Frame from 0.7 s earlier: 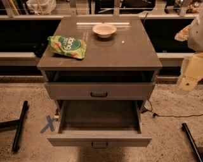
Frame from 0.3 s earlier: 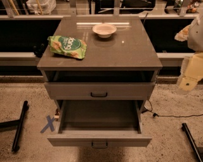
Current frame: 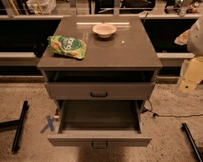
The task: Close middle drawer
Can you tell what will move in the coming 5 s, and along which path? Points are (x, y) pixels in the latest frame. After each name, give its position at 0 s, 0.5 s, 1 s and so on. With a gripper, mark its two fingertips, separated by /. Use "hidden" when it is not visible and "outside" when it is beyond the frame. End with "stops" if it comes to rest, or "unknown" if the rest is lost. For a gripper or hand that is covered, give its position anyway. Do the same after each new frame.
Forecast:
robot gripper with yellow fingers: (180, 95)/(175, 42) (166, 116)/(162, 70) (160, 126)/(156, 83) (157, 134)/(156, 92) (148, 149)/(150, 108) (140, 160)/(143, 120) (136, 160)/(141, 123) (132, 161)/(137, 129) (126, 161)/(134, 137) (120, 161)/(130, 142) (120, 157)/(128, 140)

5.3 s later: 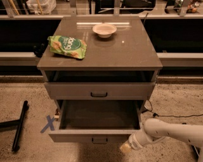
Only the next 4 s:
gray drawer with black handle: (100, 122) (100, 121) (100, 120) (99, 118) (100, 115) (100, 111) (100, 108) stops
robot gripper with yellow fingers: (122, 152)/(128, 137) (122, 151)/(128, 136) (121, 150)/(128, 135) (123, 142)/(128, 131) (123, 135)/(128, 127) (121, 127)/(128, 118) (120, 122)/(127, 113) (121, 119)/(127, 112) (125, 121)/(132, 115)

